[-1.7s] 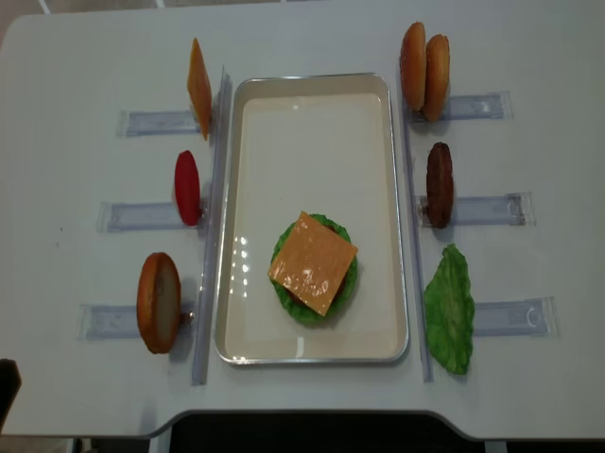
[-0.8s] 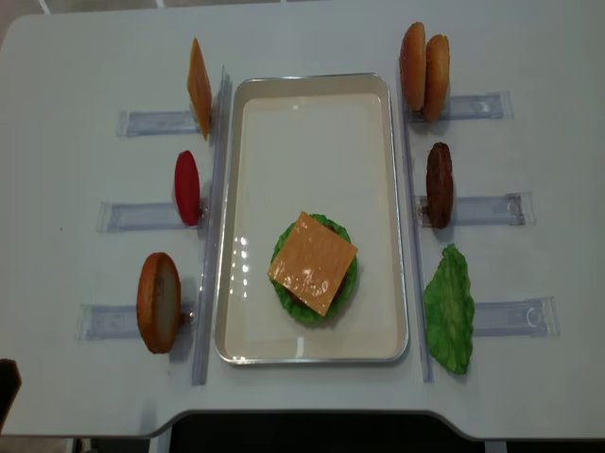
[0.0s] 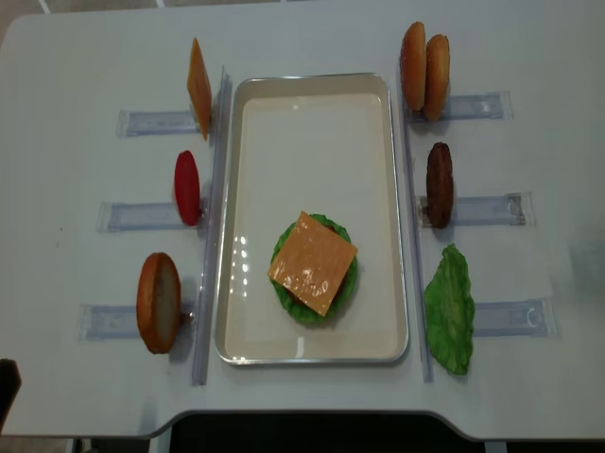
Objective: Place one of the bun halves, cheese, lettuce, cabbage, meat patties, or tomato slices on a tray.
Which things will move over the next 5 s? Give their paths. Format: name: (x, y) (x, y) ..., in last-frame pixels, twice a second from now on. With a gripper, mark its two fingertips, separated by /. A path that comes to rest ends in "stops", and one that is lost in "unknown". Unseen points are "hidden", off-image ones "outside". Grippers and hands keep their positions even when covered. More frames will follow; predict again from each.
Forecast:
right gripper: outside outside outside outside outside (405, 6)/(446, 5) (403, 11)/(444, 10) (400, 21)/(441, 19) (398, 35)/(438, 33) (396, 41)/(436, 39) (394, 46)/(435, 43)

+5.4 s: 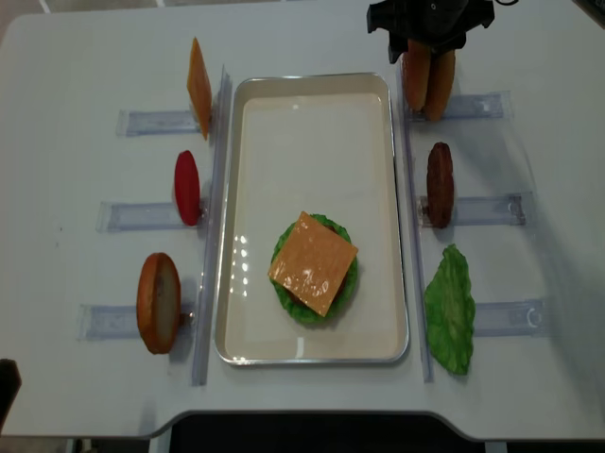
sesame bun top: (416, 67) (415, 66) (413, 57) (411, 49) (399, 54) (357, 78) (328, 125) (316, 181) (304, 225) (299, 246) (299, 253)
right gripper: (392, 62)/(436, 57) (404, 63)/(430, 59) (402, 49)/(428, 46) (400, 36)/(427, 34) (388, 38)/(418, 36) (347, 64)/(380, 63) (321, 113)/(352, 112) (310, 168)/(340, 168) (301, 212)/(328, 211) (295, 231)/(322, 230) (295, 238)/(320, 236)

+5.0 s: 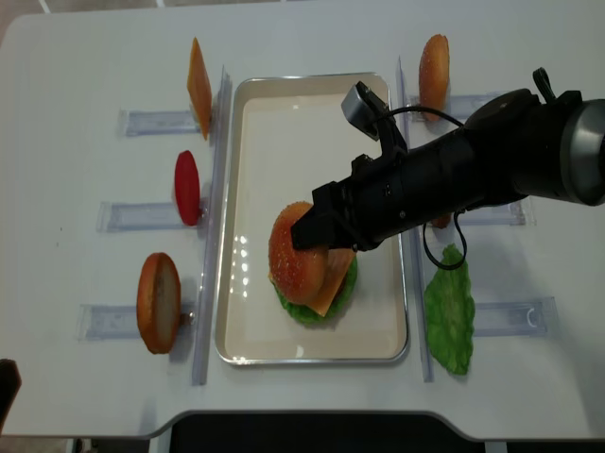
right gripper: (295, 238)/(320, 236) (296, 235)/(321, 234) (296, 234)/(322, 233) (298, 233)/(324, 233) (302, 237)/(326, 239) (309, 236)/(333, 244) (315, 220)/(341, 229) (344, 191)/(374, 196) (410, 160)/(451, 158) (487, 135)/(536, 130) (564, 130)/(603, 126)

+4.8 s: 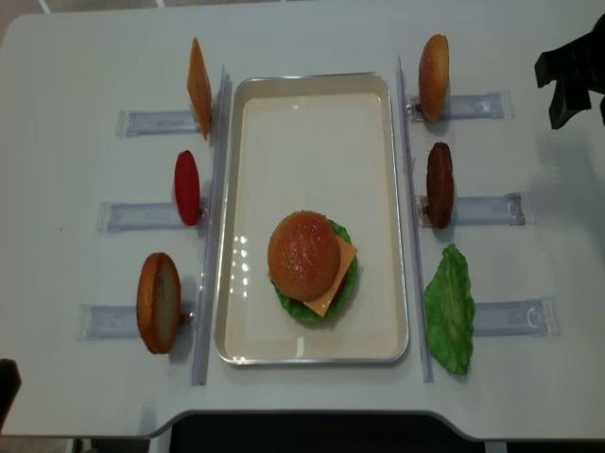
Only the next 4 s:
right gripper: (554, 127)/(603, 124) (584, 134)/(603, 131) outside outside outside outside outside outside outside

